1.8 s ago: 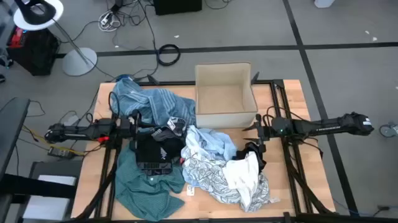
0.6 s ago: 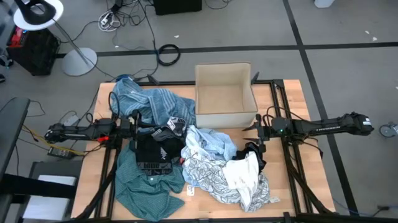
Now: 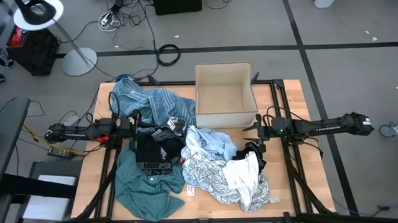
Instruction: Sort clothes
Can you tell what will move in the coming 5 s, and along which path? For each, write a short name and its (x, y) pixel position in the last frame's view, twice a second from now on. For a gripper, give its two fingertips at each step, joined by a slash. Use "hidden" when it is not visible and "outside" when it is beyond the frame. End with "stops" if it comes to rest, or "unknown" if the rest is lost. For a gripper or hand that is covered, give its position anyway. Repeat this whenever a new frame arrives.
robot's right gripper: (243, 138)/(242, 131) (243, 138)/(242, 131) (243, 138)/(242, 131) (243, 138)/(242, 131) (243, 138)/(242, 131) (243, 138)/(242, 131) (243, 138)/(242, 131) (243, 138)/(242, 131) (243, 141)/(243, 135) (242, 140)/(241, 134) (252, 133)/(251, 126)

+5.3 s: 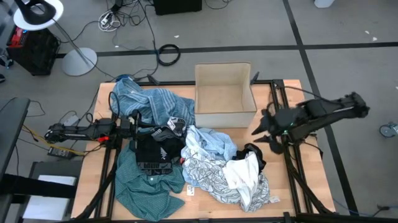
white underwear: (243, 177) (243, 177) (243, 177) (243, 177) (243, 177) (243, 176) (241, 171) (237, 159) (226, 114) (221, 83) (223, 90)
robot's right gripper: (253, 143)/(251, 136) (245, 160)/(244, 153) (243, 165)/(242, 159) (244, 160)/(244, 160) (243, 164)/(243, 159) (241, 169)/(239, 159) (248, 158)/(248, 158) (245, 139)/(245, 139) (230, 103)/(230, 103) (233, 66)/(233, 66) (223, 78)/(224, 76)

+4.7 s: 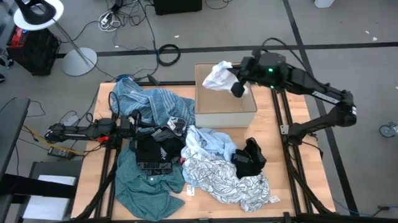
white underwear: (222, 79) (224, 98) (224, 103) stops
robot's left gripper: (155, 126)/(155, 132) (155, 126)/(155, 132) (155, 126)/(155, 131) (155, 126)/(155, 131) (153, 121)/(154, 127) (152, 120)/(152, 125) (158, 117)/(159, 123) (170, 123)/(171, 128) (167, 125)/(168, 129) (167, 128)/(167, 128) (163, 114)/(163, 115)
robot's right gripper: (227, 69)/(227, 68) (225, 87)/(227, 83) (237, 95)/(240, 88) (248, 103)/(251, 96) (252, 108)/(255, 102) (257, 119)/(261, 113) (255, 136)/(258, 130) (256, 142)/(259, 136) (257, 145)/(259, 138) (256, 143)/(259, 137) (254, 142)/(257, 135)

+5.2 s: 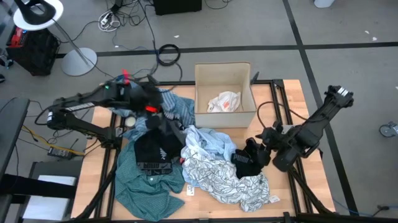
gray boxer briefs: (170, 128) (177, 111) (196, 90) (222, 88) (212, 99) (213, 104) stops
robot's left gripper: (162, 106)/(162, 106) (169, 88)/(169, 88) (193, 48)/(193, 48) (212, 55)/(212, 56) (211, 61)/(213, 66) (204, 81)/(205, 87) (223, 100)/(223, 107) (208, 112)/(208, 118) (179, 119)/(179, 125) (175, 126)/(175, 131) (174, 125)/(175, 131)
robot's right gripper: (252, 144)/(256, 137) (250, 148)/(253, 143) (250, 149)/(253, 143) (250, 149)/(253, 143) (250, 149)/(252, 144) (251, 150)/(254, 145) (252, 154)/(255, 149) (252, 154)/(255, 149) (260, 147)/(263, 144) (258, 151)/(262, 148) (258, 150)/(258, 149)

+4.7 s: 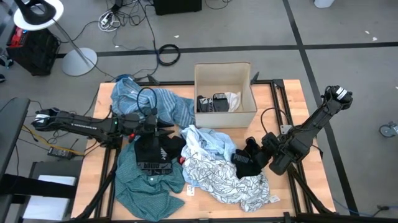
black boxer briefs: (249, 160) (251, 151) (252, 142) (249, 121) (235, 101) (229, 95) (225, 93) (222, 91) (220, 94) (218, 97) (218, 98)
robot's right gripper: (258, 151)/(261, 148) (259, 148)/(259, 147) (259, 129)/(259, 129) (251, 101)/(251, 101) (242, 62)/(242, 62) (235, 41)/(235, 41) (225, 56)/(225, 55) (225, 84)/(228, 81) (238, 93)/(243, 88) (248, 108)/(252, 101) (253, 128)/(257, 120)

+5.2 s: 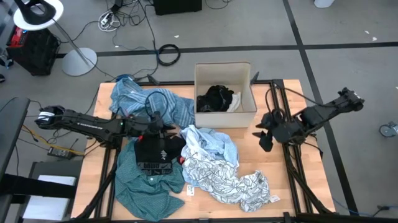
black boxer briefs with gray waistband: (157, 153) (157, 153) (157, 153) (158, 149) (170, 112) (187, 104) (204, 95) (211, 96) stops
robot's left gripper: (176, 129)/(177, 134) (167, 139)/(168, 144) (163, 149)/(163, 152) (160, 141)/(160, 141) (167, 100)/(167, 100) (198, 73)/(198, 73) (214, 73)/(214, 74) (211, 80)/(212, 83) (204, 89)/(205, 94) (185, 99)/(185, 105) (169, 118)/(170, 123)
robot's right gripper: (253, 134)/(256, 127) (249, 143)/(251, 136) (247, 142)/(249, 136) (246, 140)/(248, 134) (245, 141)/(247, 134) (245, 140)/(247, 133) (245, 139)/(247, 133) (245, 139)/(247, 133) (245, 140)/(247, 133) (244, 143)/(246, 136) (239, 148)/(241, 141)

